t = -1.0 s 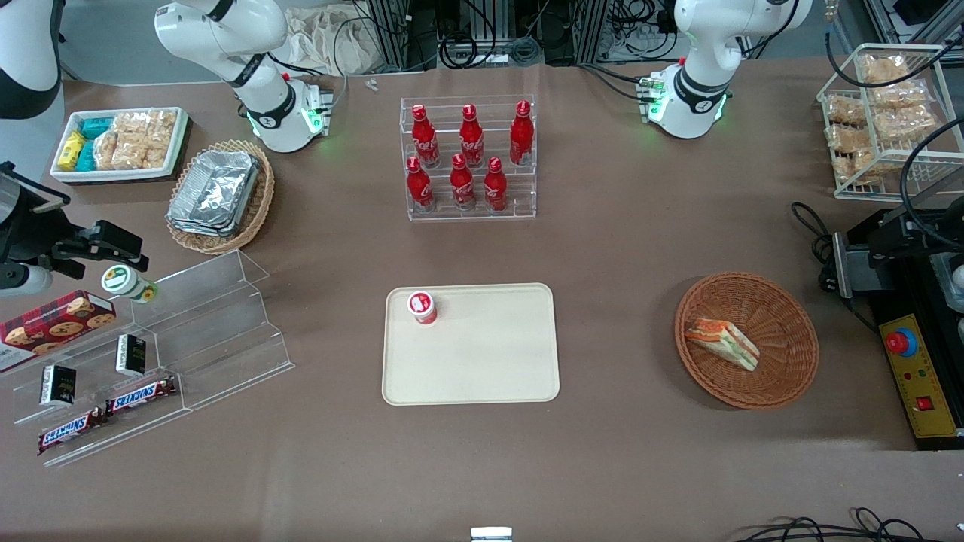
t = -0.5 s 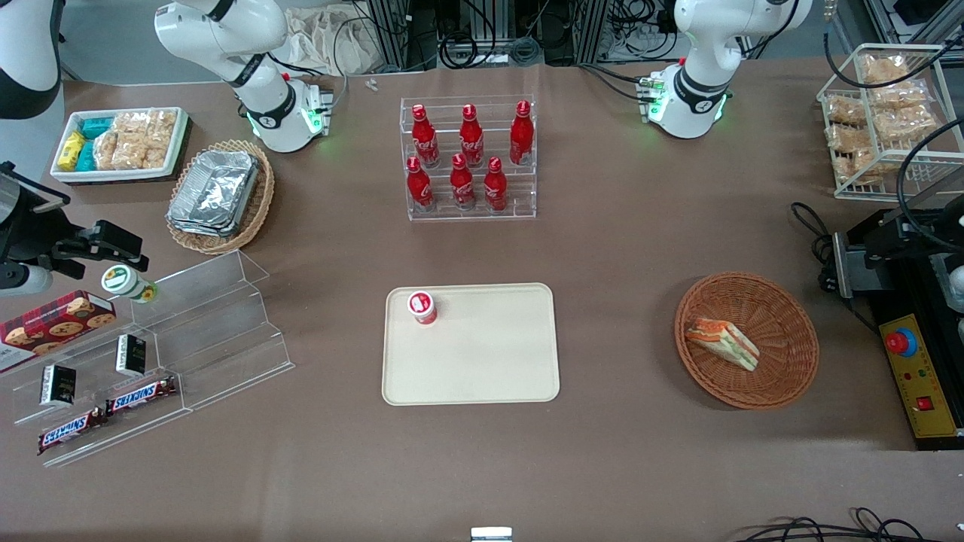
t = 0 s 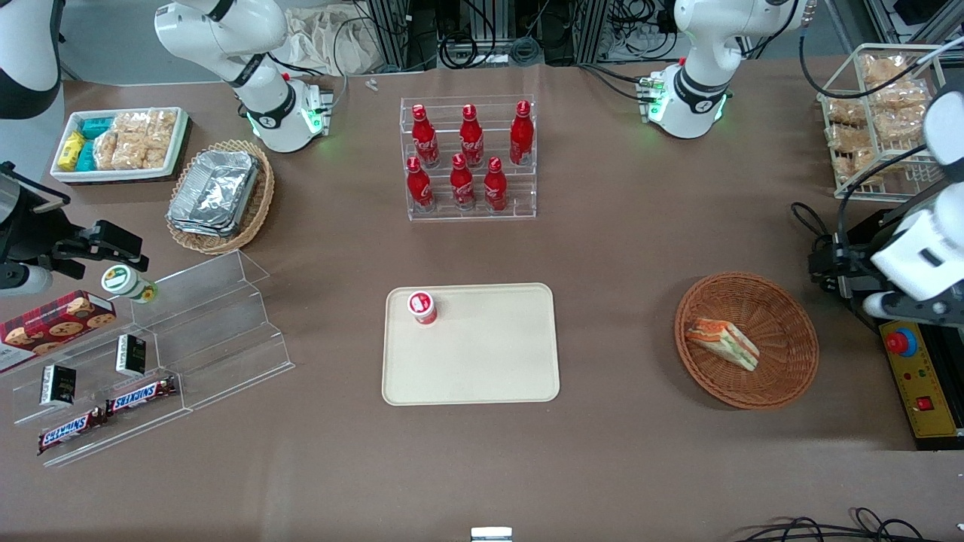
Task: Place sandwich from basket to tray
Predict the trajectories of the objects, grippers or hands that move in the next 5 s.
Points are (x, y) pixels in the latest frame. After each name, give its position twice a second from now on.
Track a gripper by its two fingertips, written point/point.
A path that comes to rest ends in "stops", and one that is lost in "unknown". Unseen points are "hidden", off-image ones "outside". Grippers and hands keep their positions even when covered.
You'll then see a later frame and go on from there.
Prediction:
wrapped triangular sandwich: (723, 342) (723, 342) (723, 342) (723, 342) (723, 342) (723, 342) (723, 342) (724, 341) (741, 326) (767, 286) (719, 261)
gripper: (808, 279)/(869, 286) (773, 303)/(826, 306) (734, 339)/(777, 324) (721, 355)/(754, 328) (728, 356)/(753, 326) (722, 358)/(744, 327) (721, 357)/(741, 327) (725, 354)/(738, 335) (743, 339)/(748, 330) (795, 291)/(800, 283) (730, 263)/(739, 259)

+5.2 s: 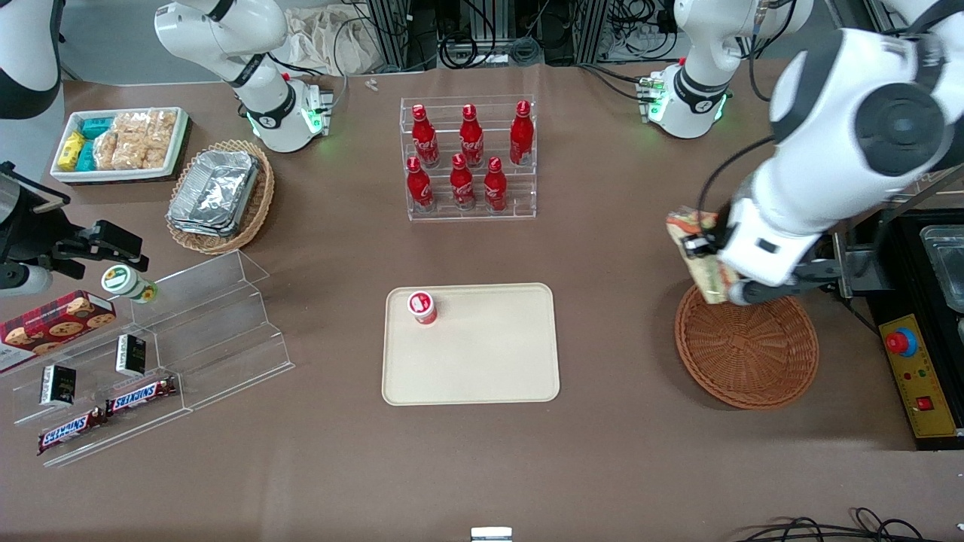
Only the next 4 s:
wrapped triangular sandwich: (702, 253) hidden hidden hidden hidden (529, 328) stops
gripper: (698, 258)/(707, 255) (613, 261)/(623, 260) (550, 308)/(558, 308) (529, 321)/(536, 321) (523, 326)/(536, 327) (519, 320)/(560, 324) (589, 289)/(638, 294) (720, 260)/(781, 267) (773, 238)/(840, 240)

